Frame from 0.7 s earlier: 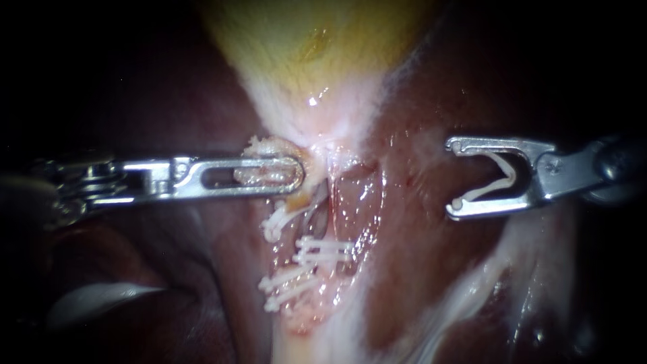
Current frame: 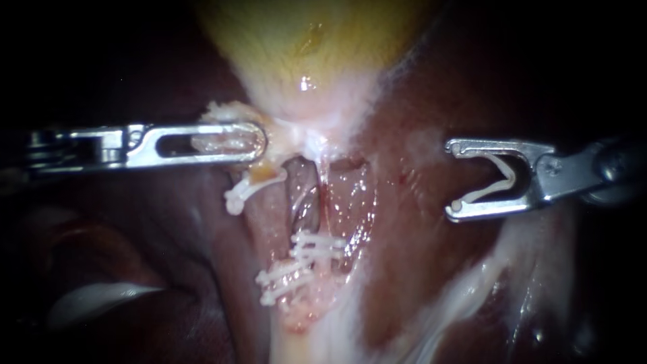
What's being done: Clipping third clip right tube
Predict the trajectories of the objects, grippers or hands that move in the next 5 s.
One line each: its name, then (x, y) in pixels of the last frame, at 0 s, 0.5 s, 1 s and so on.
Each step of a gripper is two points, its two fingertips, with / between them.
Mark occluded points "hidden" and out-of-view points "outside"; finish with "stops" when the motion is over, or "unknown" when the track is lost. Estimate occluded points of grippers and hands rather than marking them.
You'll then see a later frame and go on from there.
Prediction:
white surgical clip: (487, 180) (468, 189) (448, 199) (419, 203) (351, 188) (320, 198) (316, 204) (316, 203) (317, 194) (312, 185) (308, 180)
left gripper: (266, 142)/(261, 135) (259, 136)/(254, 130) (252, 130)/(247, 124) (247, 127)/(242, 121) (249, 133)/(244, 127) stops
right gripper: (447, 146)/(447, 215) (428, 157)/(427, 224) (409, 169)/(408, 233) (383, 176)/(379, 235) (328, 168)/(311, 210) (289, 176)/(281, 220) (288, 183)/(280, 226) (286, 180)/(280, 226) (284, 171)/(282, 216) (277, 171)/(276, 199) (273, 172)/(272, 188)

